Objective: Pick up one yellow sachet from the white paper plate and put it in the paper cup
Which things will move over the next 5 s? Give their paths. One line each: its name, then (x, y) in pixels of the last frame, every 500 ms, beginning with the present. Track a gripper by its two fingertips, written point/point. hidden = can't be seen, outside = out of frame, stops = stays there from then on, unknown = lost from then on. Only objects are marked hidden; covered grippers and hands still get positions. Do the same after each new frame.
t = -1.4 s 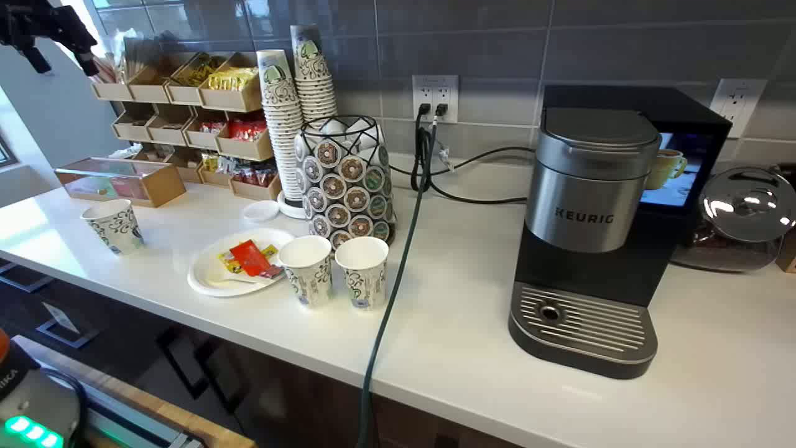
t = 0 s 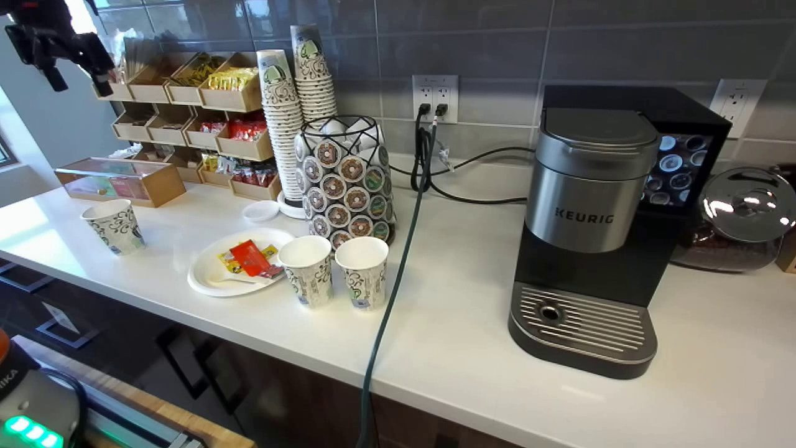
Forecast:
gripper: (110, 96)/(67, 92) (138, 133)/(109, 124) (168, 167)/(156, 155) (189, 177)/(178, 169) (195, 176)/(176, 170) (228, 192)/(193, 190) (259, 215)/(219, 220) (261, 215)/(222, 221) (263, 222)/(223, 230) (267, 230)/(227, 238) (266, 239)/(236, 244)

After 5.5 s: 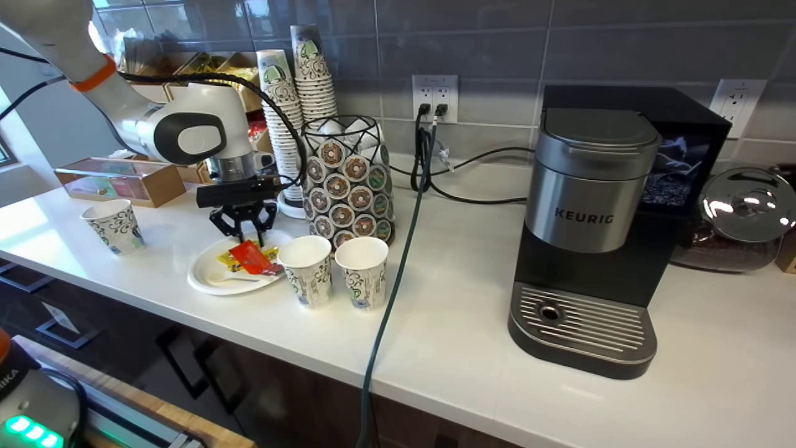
yellow sachet: (235, 259) (248, 254) (236, 238) (203, 206) (165, 172) (119, 178) (97, 185) (93, 187) (91, 188) (85, 186) (78, 185)
gripper: (262, 243)/(245, 246) (254, 244)/(253, 244) (242, 232)/(240, 232) (208, 200)/(206, 200) (165, 161)/(164, 162) (114, 170)/(112, 170) (91, 175)/(90, 175) (83, 176)/(82, 176) (82, 177)/(81, 178) (85, 177)/(82, 178) (98, 171)/(70, 176)

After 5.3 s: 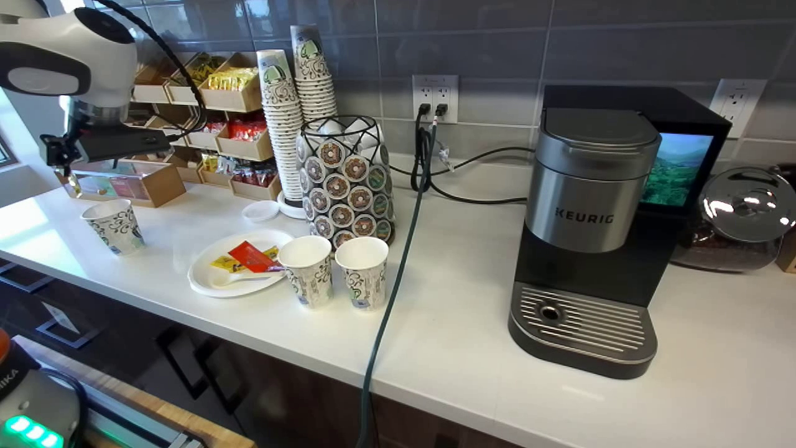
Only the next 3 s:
yellow sachet: (75, 184) (83, 180) (91, 177) hidden hidden hidden hidden
gripper: (108, 167)/(65, 174) (112, 161)/(63, 170) (131, 154)/(85, 165) (136, 166)/(91, 176) (154, 169)/(106, 174) (188, 165)/(140, 166) (224, 167)/(184, 166)

